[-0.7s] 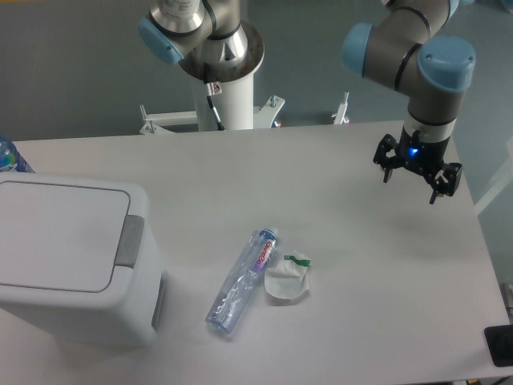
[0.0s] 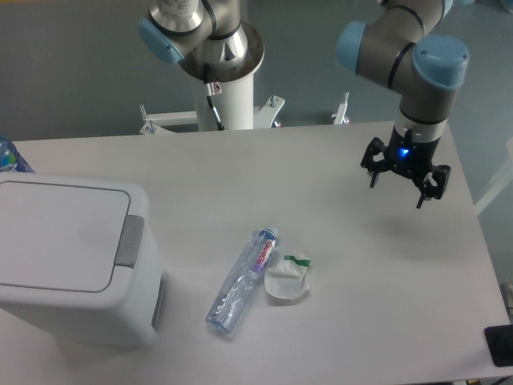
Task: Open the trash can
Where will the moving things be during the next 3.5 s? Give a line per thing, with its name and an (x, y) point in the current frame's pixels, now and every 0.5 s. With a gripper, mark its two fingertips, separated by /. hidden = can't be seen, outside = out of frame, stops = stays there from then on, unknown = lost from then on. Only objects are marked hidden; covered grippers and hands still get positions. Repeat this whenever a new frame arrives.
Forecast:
white trash can lid: (58, 235) (58, 235) (58, 235) (58, 235) (58, 235) (50, 226) (3, 172) hidden
gripper: (423, 205)/(380, 186) (401, 215)/(350, 207) (334, 252)/(274, 247) (241, 263)/(178, 251) (203, 262)/(140, 251) (198, 256)/(137, 245) (199, 258)/(137, 248) (213, 257)/(147, 247)

